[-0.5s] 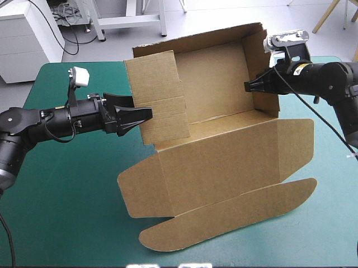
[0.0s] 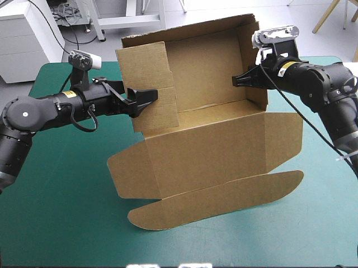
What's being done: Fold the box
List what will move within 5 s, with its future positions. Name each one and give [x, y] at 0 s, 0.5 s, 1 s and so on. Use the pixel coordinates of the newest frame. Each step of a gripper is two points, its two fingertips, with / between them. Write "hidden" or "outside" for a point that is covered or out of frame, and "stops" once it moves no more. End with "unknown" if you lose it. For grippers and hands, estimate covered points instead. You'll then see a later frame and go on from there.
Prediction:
brown cardboard box: [202, 126] [205, 117] [208, 109] [207, 137] [204, 169] [202, 185] [202, 186] [202, 184] stops
left gripper: [158, 94]/[154, 90] [158, 84]/[154, 81] [158, 74]/[154, 71] [157, 87]/[154, 85] [158, 106]/[155, 105] [162, 124]/[157, 121] [154, 128]/[143, 122] [126, 124]/[108, 115] [107, 136]/[87, 126] [96, 165]/[81, 157] [87, 193]/[76, 186]
right gripper: [248, 69]/[253, 66] [254, 65]/[259, 63] [260, 62]/[265, 60] [256, 81]/[260, 80] [247, 103]/[252, 103] [235, 123]/[242, 120] [233, 128]/[242, 121] [243, 120]/[253, 113] [245, 118]/[255, 111] [236, 122]/[249, 115] [229, 125]/[244, 118]

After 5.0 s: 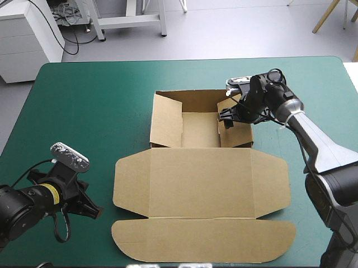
brown cardboard box: [202, 183] [221, 174] [239, 165] [267, 155] [298, 152] [307, 155] stops
left gripper: [87, 193]/[76, 186] [87, 193]/[76, 186] [87, 193]/[76, 186] [87, 193]/[76, 186] [87, 193]/[76, 186] [86, 191]/[75, 185] [84, 188]/[72, 181] [83, 182]/[75, 177] [84, 195]/[79, 192] [82, 206]/[77, 204] [83, 211]/[78, 209]
right gripper: [227, 126]/[243, 118] [251, 113]/[263, 108] [275, 100]/[282, 98] [315, 94]/[319, 94] [355, 102]/[357, 102] [357, 108]/[357, 108] outside [296, 109]/[308, 104] [284, 156]/[292, 153] [292, 192]/[296, 190] [294, 203]/[298, 202]

